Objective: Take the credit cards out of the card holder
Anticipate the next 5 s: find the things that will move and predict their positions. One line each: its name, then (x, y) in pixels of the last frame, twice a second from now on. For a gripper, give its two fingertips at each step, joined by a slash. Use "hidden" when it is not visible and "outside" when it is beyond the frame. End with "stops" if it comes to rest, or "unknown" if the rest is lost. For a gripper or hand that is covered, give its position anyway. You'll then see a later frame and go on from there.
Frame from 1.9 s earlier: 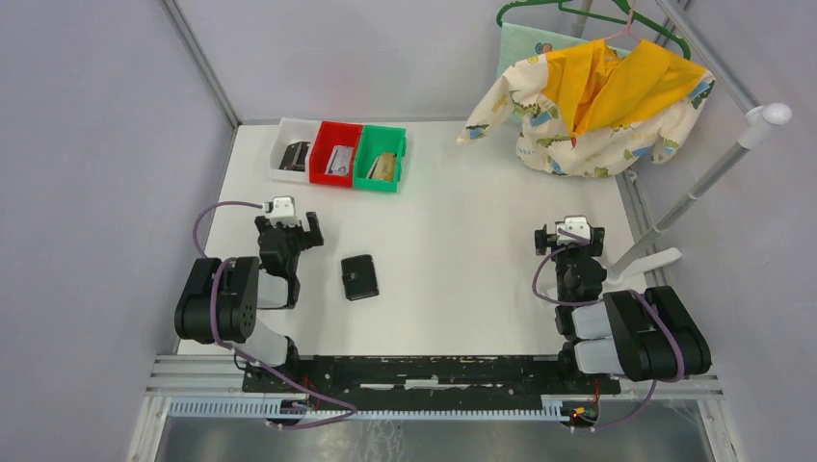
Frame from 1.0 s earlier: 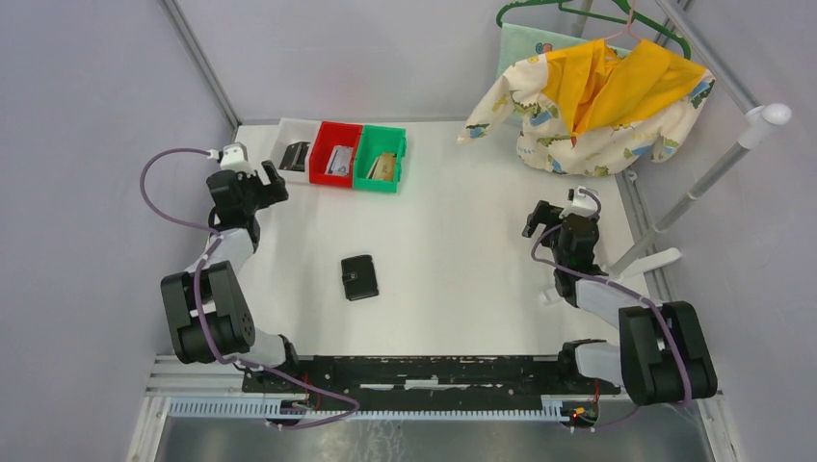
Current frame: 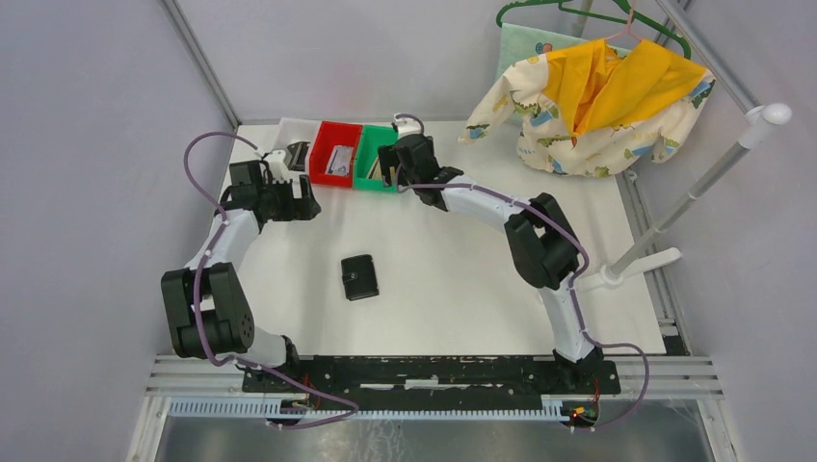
black card holder: (360, 277) (360, 277) (360, 277) (360, 277) (360, 277) (360, 277) (360, 277) (360, 277) hidden (360, 277) (378, 278)
joined white, red and green bins: (338, 154) (338, 154) (346, 159) (378, 174) (411, 189) (425, 195) stops
robot's left gripper: (289, 209)/(318, 208) (295, 217)/(323, 217) (289, 218)/(318, 221) (289, 225)/(318, 232) (295, 232)/(322, 240) (297, 237)/(323, 248) (293, 233)/(319, 242) (288, 230)/(315, 241) (287, 231)/(314, 242) (287, 230)/(314, 241) (298, 233)/(323, 242)
robot's right gripper: (389, 169)/(418, 163) (392, 173)/(414, 168) (411, 173)/(414, 172) (461, 200)/(464, 200) (494, 214)/(497, 215) (491, 210)/(514, 211) (412, 247)/(443, 234) (359, 285)/(386, 267) (346, 288)/(374, 267) (356, 285)/(384, 267) (379, 285)/(399, 271)

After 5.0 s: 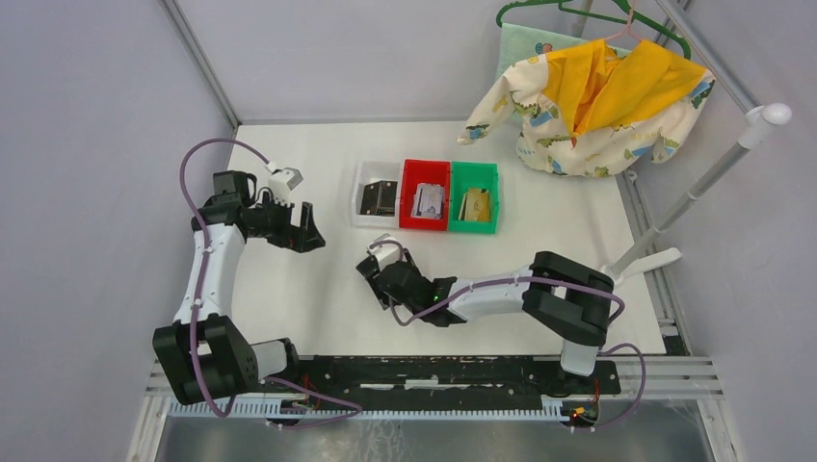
black card holder: (379, 278) (380, 272) (387, 301) (388, 304) (388, 304) (388, 304) (385, 309) (396, 285) hidden hidden hidden
robot's left gripper: (299, 233)/(324, 242) (315, 238)/(336, 240) (314, 234)/(332, 241) (309, 234)/(323, 243) stops
robot's right gripper: (379, 285)/(399, 271) (368, 260)/(387, 249) (365, 254)/(395, 237) (391, 301)/(415, 284) (375, 306)/(393, 290) (372, 303)/(392, 287) (368, 335)/(376, 326) (403, 302)/(416, 294) (392, 292)/(411, 280) (392, 280)/(408, 271) (394, 280)/(409, 272)

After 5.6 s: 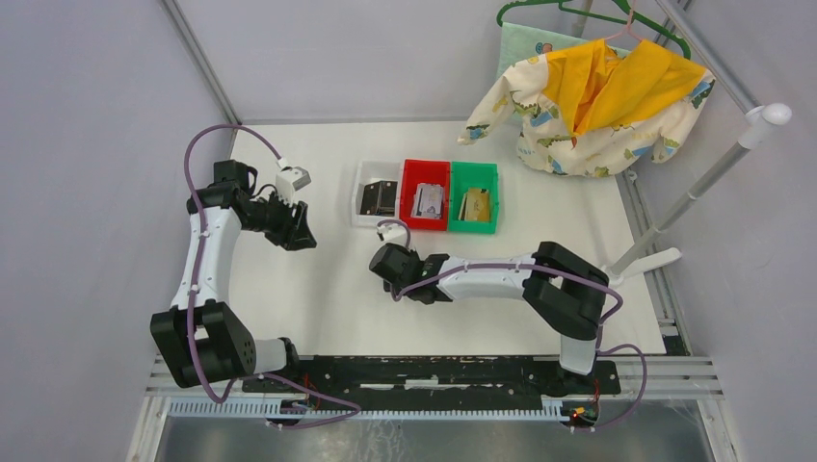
black card holder: hidden (403, 278) (396, 281) (370, 255) (351, 245) (351, 255) (355, 261) (347, 267) stops
robot's left gripper: (305, 236)/(316, 244) (306, 235)/(316, 242) (319, 243)/(328, 250) (334, 252)/(339, 267) (336, 241)/(340, 264) (341, 242)/(343, 261) (342, 255)/(342, 255) (337, 255)/(337, 255) stops
robot's right gripper: (400, 277)/(410, 273) (408, 275)/(409, 274) (388, 267)/(389, 266) (358, 227)/(359, 226) (339, 214)/(340, 213) (337, 222)/(337, 221) (349, 228)/(363, 202) (388, 244)/(403, 214) (393, 276)/(401, 236) (370, 274)/(377, 231) (347, 290)/(344, 251)

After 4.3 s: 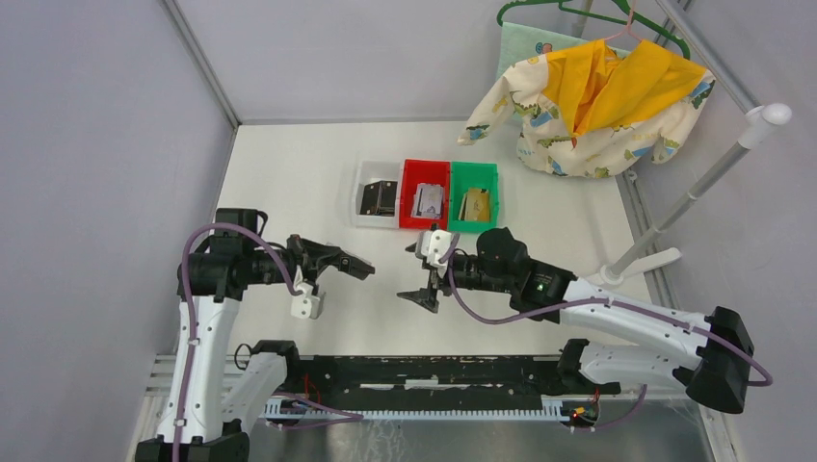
black card holder: (350, 263) (350, 269) (347, 271) (352, 261) (363, 238) (346, 234) (324, 224) (326, 205) (336, 213) (346, 221) (347, 231)
robot's left gripper: (341, 253)/(341, 253) (339, 262)/(339, 262) (338, 260)/(338, 260) (340, 231)/(336, 253) (319, 193)/(340, 233) (331, 220)/(349, 258) (326, 216)/(342, 241) (324, 210)/(324, 210) (344, 208)/(344, 208) (355, 199)/(355, 199) (354, 221)/(354, 221)
robot's right gripper: (397, 292)/(404, 251) (345, 280)/(345, 237) (350, 286)/(349, 257) (334, 249)/(334, 249) (374, 208)/(374, 208) (350, 215)/(350, 215) (333, 209)/(333, 209) (325, 196)/(328, 198) (383, 229)/(399, 217) (389, 263)/(402, 230) (375, 240)/(381, 205)

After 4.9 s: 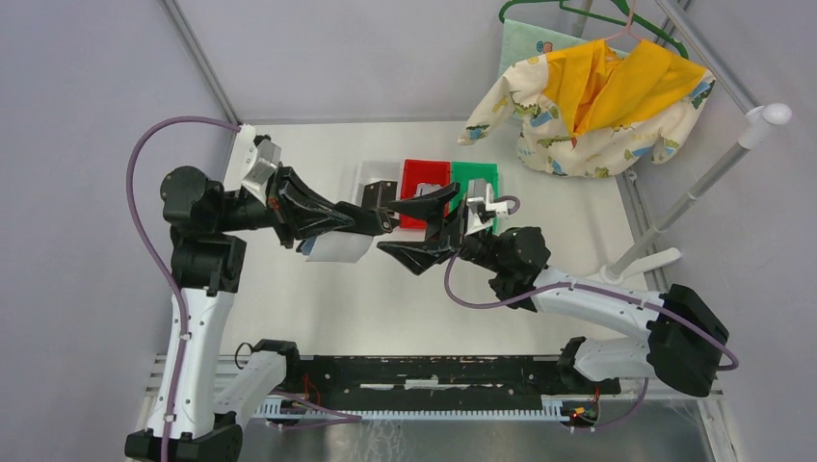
black card holder: (347, 231) (346, 230) (356, 243) (364, 249) (371, 241) (375, 239) (375, 241) (379, 243) (381, 239) (383, 234) (376, 240)
robot's left gripper: (354, 218)/(354, 218) (350, 211)/(352, 236) (344, 246)/(345, 256) (347, 255)/(347, 255) (350, 235)/(350, 235) (349, 240)/(349, 240) (349, 240)/(349, 240) (349, 239)/(349, 239) (349, 242)/(349, 242) (343, 223)/(347, 257) (342, 221)/(351, 257)
robot's right gripper: (378, 243)/(385, 206) (355, 222)/(355, 222) (356, 230)/(356, 230) (362, 239)/(362, 239) (403, 255)/(408, 219) (409, 245)/(410, 209) (398, 249)/(397, 216) (379, 241)/(377, 218) (366, 241)/(366, 239) (375, 230)/(375, 228) (370, 242)/(370, 240)

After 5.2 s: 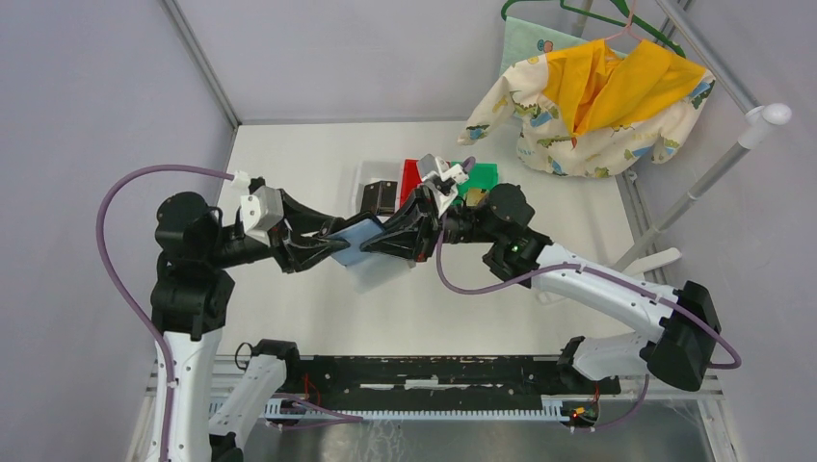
black card holder: (369, 248) (369, 235) (373, 237) (375, 237) (374, 238) (371, 238) (369, 239) (366, 236) (362, 230) (358, 225) (356, 222)
robot's right gripper: (360, 245)/(360, 244) (375, 246)/(374, 220) (413, 264)/(414, 234) (407, 260)/(408, 232) (407, 263)/(406, 233) (403, 246)/(404, 225) (381, 249)/(381, 220) (368, 237)/(367, 219) (360, 222)/(360, 220) stops

